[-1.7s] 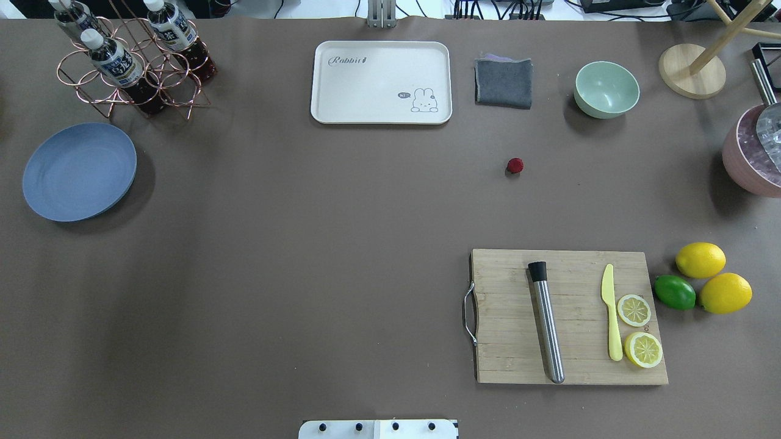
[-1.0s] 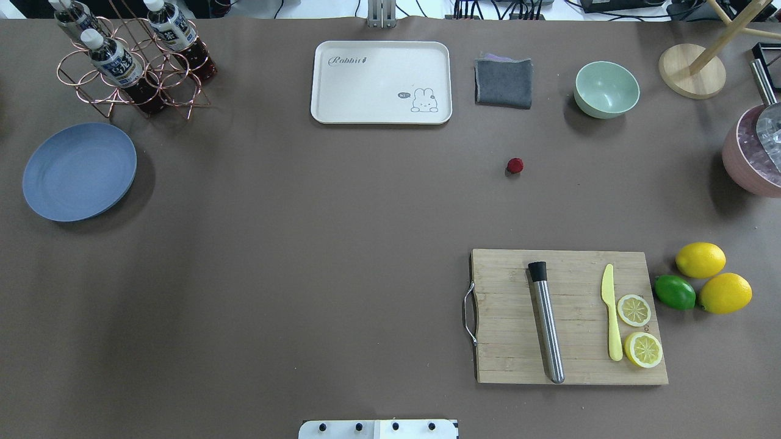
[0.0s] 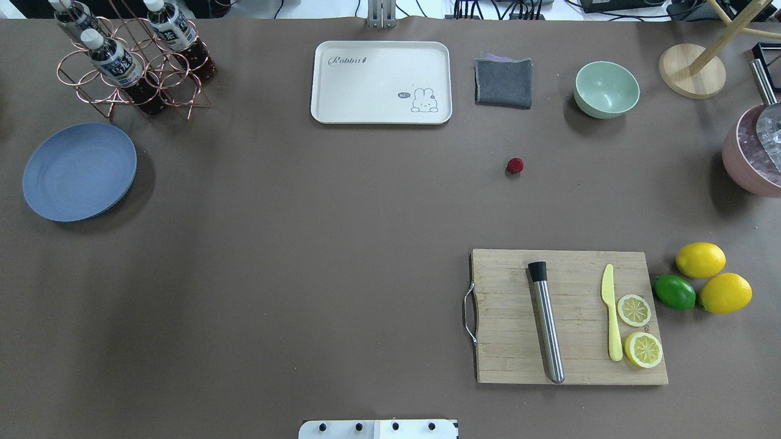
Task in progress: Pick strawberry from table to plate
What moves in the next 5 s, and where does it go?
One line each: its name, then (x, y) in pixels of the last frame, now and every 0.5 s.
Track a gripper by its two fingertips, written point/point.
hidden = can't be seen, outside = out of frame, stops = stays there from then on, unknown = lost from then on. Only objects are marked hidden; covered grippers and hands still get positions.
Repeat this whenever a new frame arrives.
robot's left gripper: outside outside outside outside outside outside/(20, 123) (10, 132)/(50, 144) (12, 148)/(50, 160) (12, 157)/(49, 169) (15, 159)/(49, 169) (26, 165)/(51, 173)
robot's right gripper: outside outside outside outside outside (769, 116)/outside (723, 116)/(769, 115) (700, 116)/(744, 117) (690, 120)/(734, 120) (680, 115)/(724, 115) (676, 112)/(720, 113)

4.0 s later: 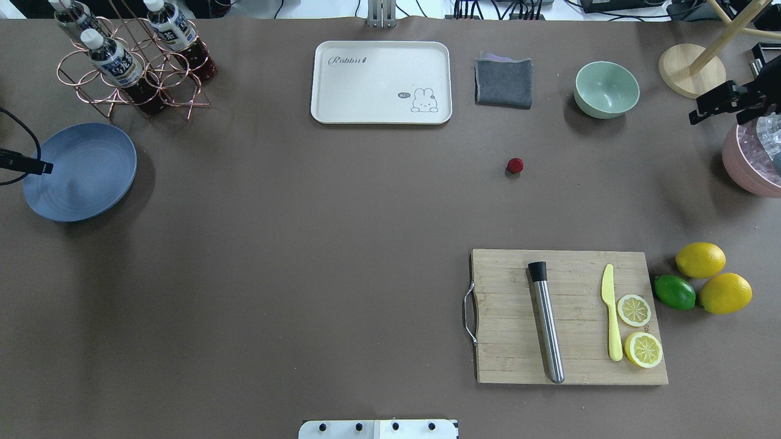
blue plate: (79, 172) (79, 172) (79, 172) (81, 174) (87, 183) (100, 186) (113, 169) (156, 157) (256, 191) (340, 230) (381, 246)
robot's left gripper: (12, 157)/(50, 168) (15, 159)/(49, 169) (25, 165)/(51, 172) (28, 170)/(50, 176) (40, 176)/(48, 178) (56, 175)/(59, 176) (64, 164)/(66, 164) (100, 161)/(102, 160) (208, 202)/(209, 201) (285, 245)/(286, 244) (330, 261)/(332, 260)
robot's right gripper: (690, 120)/(735, 120) (681, 115)/(725, 116) (676, 112)/(720, 113) (676, 112)/(720, 113) (675, 111)/(719, 113) (675, 110)/(720, 112) (676, 110)/(720, 112) (677, 110)/(721, 111) (671, 109)/(716, 111) (621, 119)/(663, 120) (562, 124)/(605, 127)

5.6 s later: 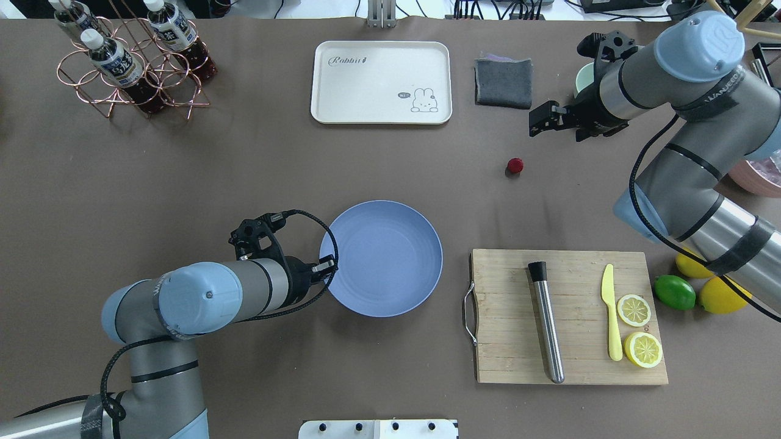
red strawberry: (515, 166) (515, 166) (515, 166) (515, 166) (515, 166) (515, 166) (515, 166) (514, 164) (518, 150) (513, 141) (483, 163)
robot's left gripper: (326, 272)/(328, 271) (311, 271)/(324, 265) (283, 262)/(322, 245) (263, 245)/(303, 227) (239, 235)/(280, 220) (226, 229)/(267, 214) (225, 228)/(265, 214) (225, 228)/(266, 213) (224, 223)/(264, 208) (185, 187)/(225, 170) (94, 161)/(139, 156)
robot's right gripper: (530, 133)/(573, 137) (524, 140)/(566, 143) (514, 151)/(556, 155) (502, 159)/(544, 161) (502, 164)/(542, 165) (492, 159)/(526, 161) (495, 162)/(523, 163) (498, 162)/(523, 163) (509, 147)/(523, 147) (504, 134)/(519, 135) (474, 160)/(490, 160)

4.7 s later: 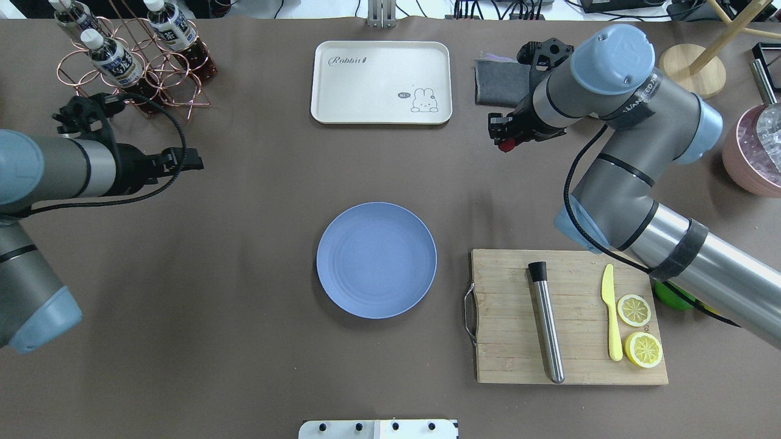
red strawberry: (506, 144) (470, 173) (426, 217) hidden hidden hidden (389, 264) stops
robot's left gripper: (152, 176)/(195, 164) (74, 155)/(120, 150) (16, 146)/(62, 147) outside/(2, 149) outside outside outside outside outside outside outside
robot's right gripper: (494, 142)/(509, 142) (460, 169)/(476, 169) (414, 207)/(430, 207) (379, 256)/(396, 256) (370, 260)/(386, 259) (361, 254)/(389, 253) (380, 225)/(431, 227) (488, 181)/(544, 181) (647, 162)/(705, 152) outside outside

